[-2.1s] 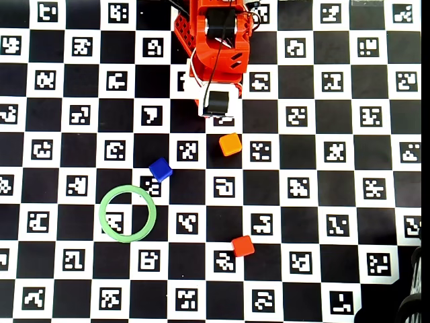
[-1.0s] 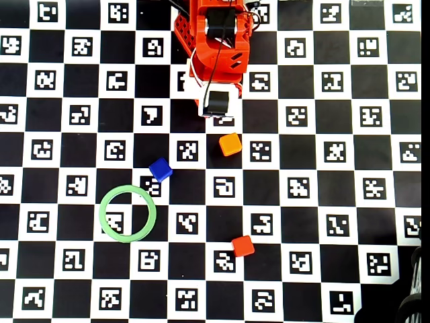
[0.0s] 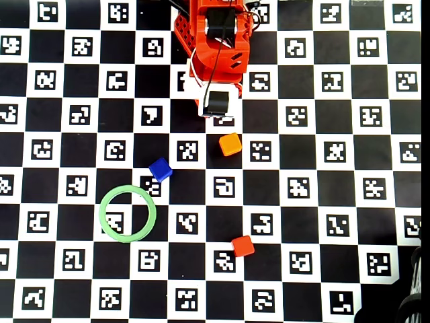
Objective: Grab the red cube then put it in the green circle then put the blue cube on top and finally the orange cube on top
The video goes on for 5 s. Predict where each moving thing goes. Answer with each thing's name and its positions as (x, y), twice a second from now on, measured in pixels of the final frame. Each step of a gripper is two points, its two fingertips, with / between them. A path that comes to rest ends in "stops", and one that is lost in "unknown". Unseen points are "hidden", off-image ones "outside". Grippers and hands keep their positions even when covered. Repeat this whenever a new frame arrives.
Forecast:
red robot gripper: (218, 106)/(220, 102) (218, 106)/(220, 102) (218, 106)/(219, 102) (223, 109)/(220, 104) (241, 126)/(235, 118) (255, 191)/(244, 160) (265, 247)/(251, 198) (266, 268)/(253, 219) (257, 278)/(248, 232) (246, 275)/(245, 232) (243, 273)/(244, 233)

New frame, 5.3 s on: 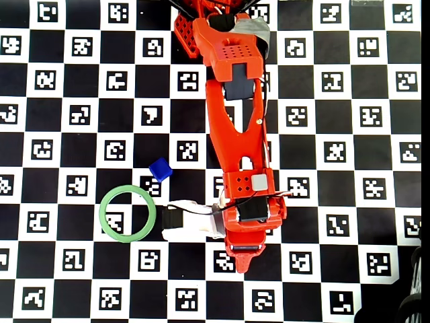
red robot gripper: (242, 273)/(243, 234) (248, 275)/(242, 235) (255, 275)/(242, 236) (258, 277)/(241, 237) (251, 262)/(241, 237) (245, 247)/(240, 229) (208, 224)/(206, 204) (160, 210)/(160, 190) (135, 217)/(135, 197) (128, 231)/(129, 211) (126, 233)/(126, 213)

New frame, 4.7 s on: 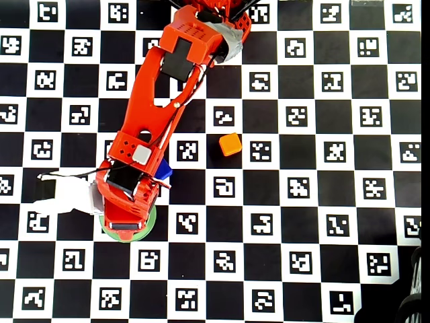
red robot gripper: (126, 236)/(126, 217) (126, 230)/(126, 211) (126, 228)/(126, 209) (127, 226)/(127, 208) (125, 244)/(126, 206) (125, 252)/(126, 205) (123, 250)/(124, 204) (120, 244)/(124, 198) (125, 231)/(130, 181) (140, 211)/(149, 157) (143, 203)/(158, 154)

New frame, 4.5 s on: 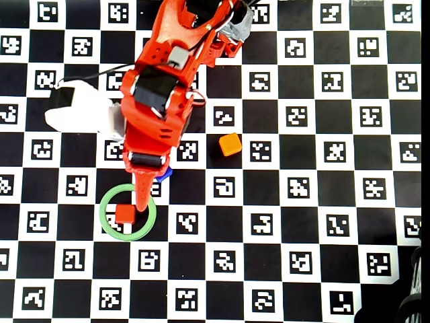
red robot gripper: (140, 211)/(149, 157) (143, 203)/(158, 154) (143, 194)/(167, 150) (135, 185)/(172, 148) (134, 182)/(170, 153) (130, 183)/(167, 156) (135, 189)/(169, 160) (136, 192)/(170, 162) (135, 194)/(169, 163) (137, 187)/(170, 163) (138, 185)/(170, 163)

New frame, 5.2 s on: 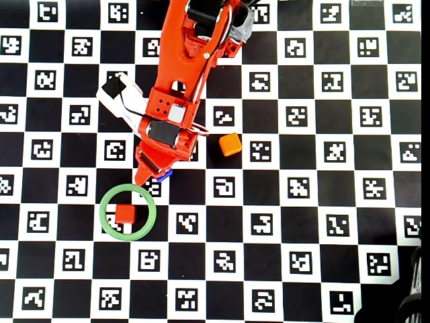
blue cube: (161, 170) (161, 170) (161, 169) (162, 169) (157, 170) (148, 171) (142, 174) (134, 191) hidden hidden hidden
red robot gripper: (138, 185)/(170, 163) (139, 185)/(170, 163) (145, 180)/(170, 164) (153, 175)/(170, 164) (148, 177)/(164, 164) (140, 179)/(155, 164) (134, 184)/(146, 166) (126, 203)/(134, 182) (127, 216)/(131, 196) (127, 226)/(129, 206) (121, 231)/(122, 211)

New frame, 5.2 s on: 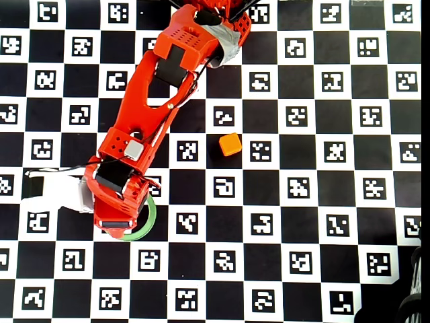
red robot gripper: (118, 232)/(119, 212) (120, 228)/(120, 208) (122, 224)/(122, 205) (121, 235)/(123, 203) (120, 249)/(123, 202) (121, 242)/(126, 194) (132, 221)/(146, 172) (189, 182)/(205, 137) (232, 160)/(243, 119) (245, 170)/(251, 129) (237, 172)/(245, 133)

